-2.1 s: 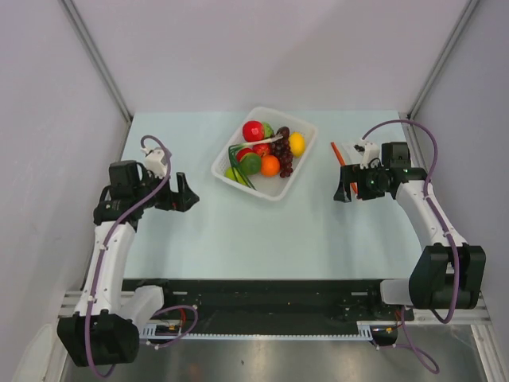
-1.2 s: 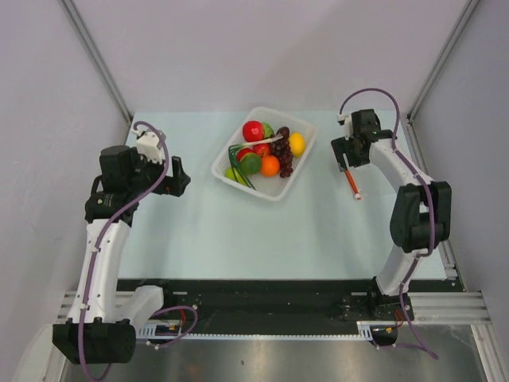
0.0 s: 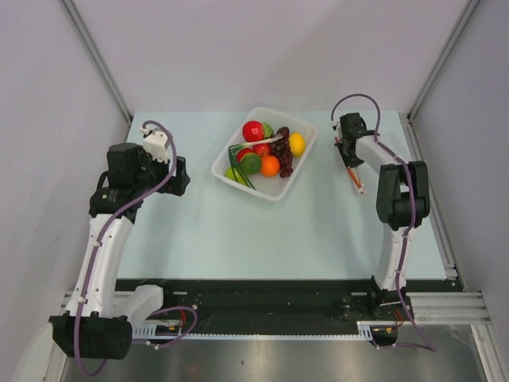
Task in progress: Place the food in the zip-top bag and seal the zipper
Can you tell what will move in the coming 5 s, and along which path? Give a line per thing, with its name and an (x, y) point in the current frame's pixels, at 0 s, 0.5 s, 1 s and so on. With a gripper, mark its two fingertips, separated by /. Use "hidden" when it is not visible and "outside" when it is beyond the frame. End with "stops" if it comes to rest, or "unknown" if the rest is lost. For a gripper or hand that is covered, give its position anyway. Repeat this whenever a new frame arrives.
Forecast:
clear zip-top bag with orange zipper: (371, 155) (375, 147) (347, 178) (324, 203) (323, 215) (320, 226) (320, 234) (317, 234) (317, 227) (326, 220) (325, 220)
robot's left gripper: (162, 171)/(189, 178) (193, 147)/(217, 162) (264, 172)/(268, 207) (312, 203)/(300, 230) (322, 206)/(314, 221) (310, 221)/(310, 221) (309, 224)/(309, 224) (306, 224)/(306, 224) (290, 234)/(285, 243) (282, 146)/(287, 178) (286, 108)/(293, 124)
robot's right gripper: (356, 165)/(356, 165) (371, 133)/(371, 133) (332, 182)/(332, 182) (324, 196)/(324, 196) (326, 212)/(326, 212) (325, 214)/(329, 209) (319, 209)/(324, 202) (325, 211)/(325, 211) (342, 195)/(342, 195) (343, 201)/(343, 201) (344, 200)/(344, 200)

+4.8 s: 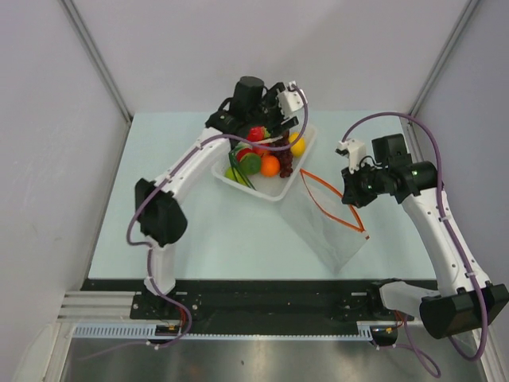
clear zip-top bag with orange zipper: (325, 220) (325, 220) (325, 220) (325, 220) (325, 220) (325, 220) (325, 220) (325, 220) (325, 220) (321, 218) (308, 225)
green onion: (246, 157) (246, 157) (246, 158) (246, 158) (245, 158) (244, 158) (245, 158) (245, 158) (245, 158) (237, 153) (218, 155)
green and yellow citrus fruit: (251, 163) (251, 164) (251, 164) (251, 164) (251, 164) (254, 170) (269, 187) stops
robot's left gripper: (285, 104)/(293, 125) (278, 130)/(280, 141) (273, 142)/(273, 152) (271, 144)/(272, 147) (272, 142)/(272, 142) (276, 144)/(276, 144) (267, 130)/(268, 144) (265, 132)/(266, 144) (266, 138)/(267, 144) (259, 122)/(260, 122) (228, 104)/(228, 104)
robot's right gripper: (344, 200)/(344, 200) (344, 200)/(344, 200) (343, 200)/(343, 200) (343, 200)/(343, 200) (343, 200)/(343, 200) (343, 200)/(343, 200) (343, 200)/(343, 200) (342, 201)/(342, 201) (343, 201)/(343, 201) (334, 198)/(334, 198) (314, 210)/(314, 210)

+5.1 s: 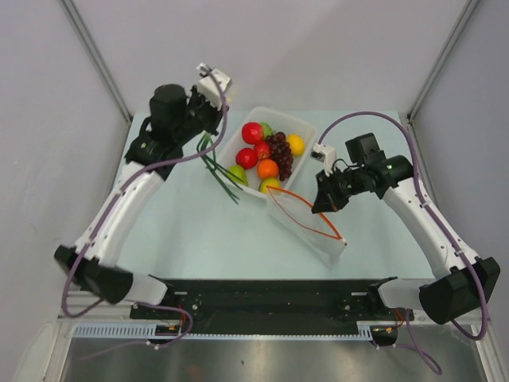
clear zip-top bag with orange zipper: (307, 225) (305, 221) (303, 217) (303, 217) (304, 219) (305, 216) (306, 213) (301, 212) (309, 210) (331, 202) (332, 203)
green onion: (216, 155) (271, 203) (298, 200) (300, 200) (288, 202) (289, 204) (294, 209) (298, 218) (306, 222) (336, 212) (344, 216)
robot's left gripper: (228, 106)/(229, 106) (280, 144)/(280, 144) (298, 153)/(298, 153) (289, 160)/(289, 160) (271, 168)/(271, 168) (281, 170)/(281, 170) (274, 171)/(288, 181) (263, 163)/(272, 174) (248, 145)/(269, 164) (263, 148)/(281, 161) (257, 166)/(277, 175)
robot's right gripper: (313, 210)/(313, 210) (305, 208)/(305, 208) (305, 202)/(305, 202) (304, 201)/(304, 201) (304, 201)/(304, 201) (302, 194)/(302, 194) (303, 192)/(303, 192) (303, 197)/(303, 197) (322, 190)/(322, 190) (340, 185)/(340, 185) (335, 190)/(335, 190)

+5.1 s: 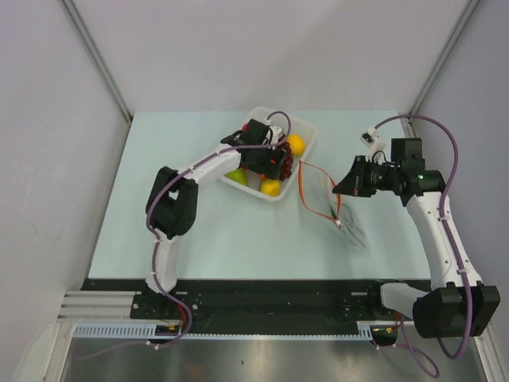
clear zip-top bag with orange zipper: (332, 204) (329, 202) (323, 198) (315, 196) (318, 196) (319, 196) (319, 196) (319, 196) (319, 196) (320, 196) (322, 199)
green onion: (344, 216) (343, 219) (337, 215) (322, 213) (322, 216) (324, 217) stops
orange: (267, 169) (271, 167) (273, 145) (289, 156) (311, 189) (317, 204) stops
large red apple: (252, 133) (252, 133) hidden hidden (252, 133) (252, 133) (252, 133) (253, 133) (256, 131) (272, 129) (308, 156)
green and yellow citrus fruit: (270, 187) (261, 186) (262, 180) (269, 184) (268, 185) (268, 185) (268, 185) (268, 184) (269, 184) (269, 184) hidden
robot's left gripper: (257, 168)/(277, 177) (261, 171)/(275, 176) (260, 150)/(275, 156) (281, 151)/(294, 163) (284, 167)/(302, 186) (236, 133)/(259, 140) (241, 129)/(264, 131) (243, 132)/(265, 134) (250, 129)/(269, 132) (255, 118)/(274, 123) (308, 157)/(325, 172)
robot's right gripper: (333, 190)/(333, 190) (327, 187)/(327, 187) (321, 183)/(321, 183) (315, 181)/(315, 181) (326, 179)/(326, 179) (330, 183)/(330, 183) stops

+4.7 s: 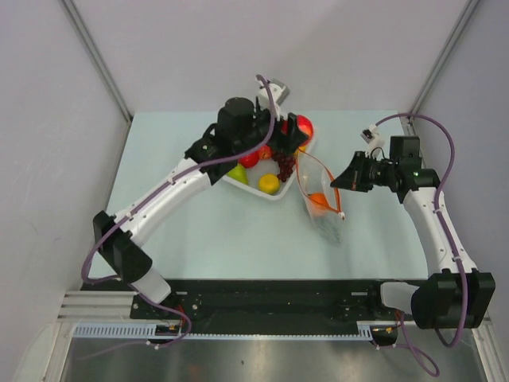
large red apple: (299, 129) (315, 176) (324, 208) (326, 220) stops
green and yellow citrus fruit: (269, 184) hidden hidden (269, 184) (269, 184) (273, 181) (306, 166) (321, 174) (313, 199) stops
robot's left gripper: (286, 123)/(305, 135) (314, 182)/(330, 198) (314, 179)/(332, 198) (251, 147)/(272, 157) (257, 176)/(275, 186) (264, 178)/(277, 184) (299, 128)/(314, 143) (310, 157)/(326, 178) (250, 129)/(273, 140) (236, 166)/(255, 177) (234, 175)/(253, 186)
robot's right gripper: (332, 184)/(332, 184) (336, 185)/(336, 185) (345, 185)/(345, 185) (349, 185)/(349, 185) (348, 185)/(348, 185) (347, 185)/(347, 185) (344, 185)/(344, 185) (344, 183)/(344, 183) (339, 180)/(339, 180) stops

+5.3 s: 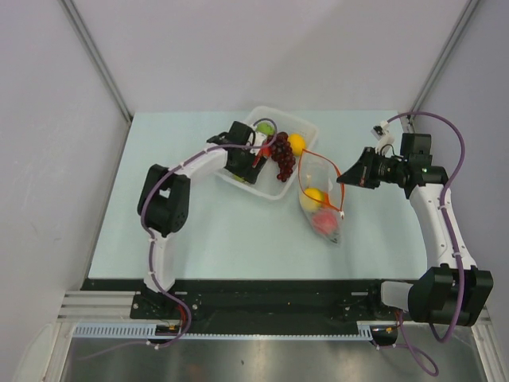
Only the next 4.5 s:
clear zip-top bag with orange zipper: (321, 198) (321, 199) (327, 199) (334, 200) (334, 200) (323, 209) (322, 212) stops
orange: (319, 201) (318, 201) (319, 199) (321, 200) (320, 200) (310, 216) (308, 219) stops
large red apple: (324, 221) (324, 222) (328, 220) (334, 219) (334, 219) (327, 236) stops
green and yellow citrus fruit: (312, 199) (311, 200) (313, 202) (317, 210) (316, 211) (305, 228) stops
green pear: (238, 173) (297, 135) (334, 188) (344, 219) (343, 219) (337, 231) stops
red tomato: hidden (247, 158) (247, 158) hidden (247, 158) (247, 158) (247, 158) (246, 159) (254, 151) (274, 131)
robot's left gripper: (237, 172)/(255, 182) (293, 131)/(310, 147) (328, 190)/(343, 209) (316, 171)/(321, 197) (324, 214)/(320, 226) (314, 222)/(313, 225) (262, 115)/(278, 139) (253, 139)/(270, 154) (242, 156)/(256, 173) (254, 131)/(267, 147)
robot's right gripper: (338, 179)/(338, 179) (339, 181)/(339, 181) (347, 175)/(347, 175) (351, 176)/(351, 176) (349, 177)/(349, 177) (330, 182)/(330, 182) stops

